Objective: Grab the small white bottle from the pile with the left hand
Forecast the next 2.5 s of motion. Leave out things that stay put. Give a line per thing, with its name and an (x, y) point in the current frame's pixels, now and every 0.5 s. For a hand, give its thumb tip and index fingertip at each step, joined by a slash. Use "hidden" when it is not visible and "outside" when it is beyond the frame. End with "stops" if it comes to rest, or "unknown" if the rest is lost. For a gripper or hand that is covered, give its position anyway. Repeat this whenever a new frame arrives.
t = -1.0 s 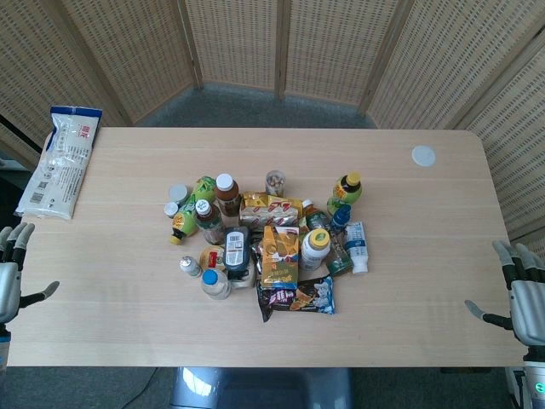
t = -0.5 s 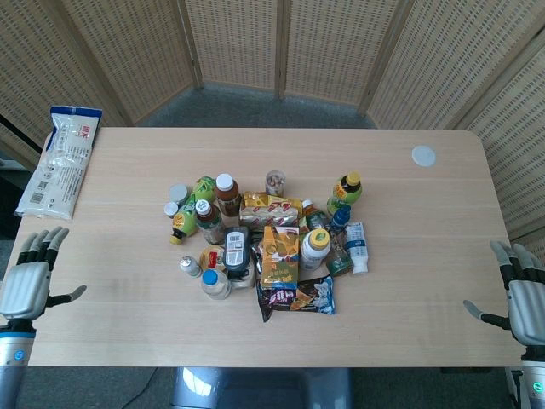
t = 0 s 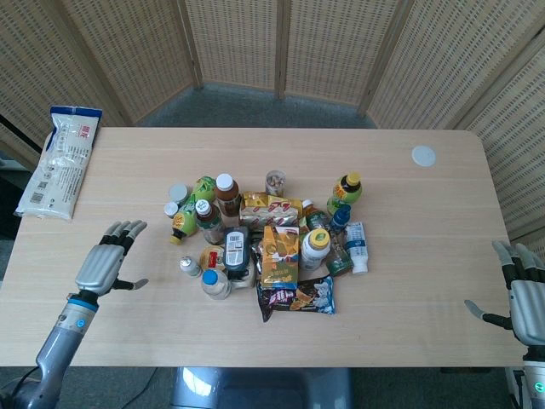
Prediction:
small white bottle: (191, 267) (191, 267) (191, 267) (189, 267) (179, 255) (162, 235)
left hand: (147, 280)/(146, 223) (178, 277)/(179, 221) (189, 280)/(192, 226) (190, 275)/(186, 251) (181, 264)/(174, 246) (167, 246)/(157, 227)

